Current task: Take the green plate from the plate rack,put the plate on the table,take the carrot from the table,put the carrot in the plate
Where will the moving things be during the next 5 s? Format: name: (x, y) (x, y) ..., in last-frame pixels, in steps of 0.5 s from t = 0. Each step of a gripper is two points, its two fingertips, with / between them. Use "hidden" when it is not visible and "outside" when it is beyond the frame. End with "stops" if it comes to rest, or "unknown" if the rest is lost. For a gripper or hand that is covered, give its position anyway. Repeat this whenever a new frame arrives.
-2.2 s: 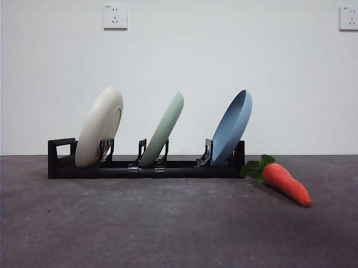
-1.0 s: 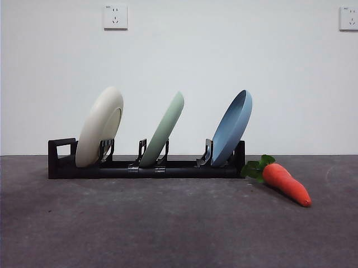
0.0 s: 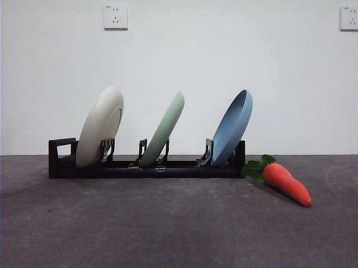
green plate: (162, 129) (162, 129) (162, 129) (163, 126) (164, 92) (165, 50) (156, 79) (144, 172) (144, 193) stops
left gripper: outside (146, 49)/(182, 36) (166, 96)/(194, 95) (176, 102)/(186, 104) (180, 66)/(187, 68) (182, 17)/(188, 19) (183, 65)/(189, 67) (166, 177)/(171, 187) (174, 186)/(180, 203) (190, 149)/(194, 152) outside
right gripper: outside outside outside outside outside outside outside outside outside (288, 76)/(335, 102) (259, 159)/(303, 164)

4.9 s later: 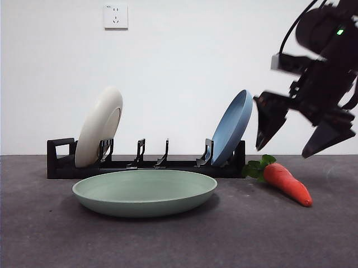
orange carrot with green leaves: (279, 180) (279, 180) (284, 179) (198, 119) (140, 169) (140, 181) stops
right gripper: (258, 150)/(304, 157) (260, 181)/(300, 182) (267, 181)/(289, 174) (185, 119)/(212, 117) (130, 170)/(157, 169) (131, 176)/(163, 180) (147, 63)/(199, 88) outside outside outside outside

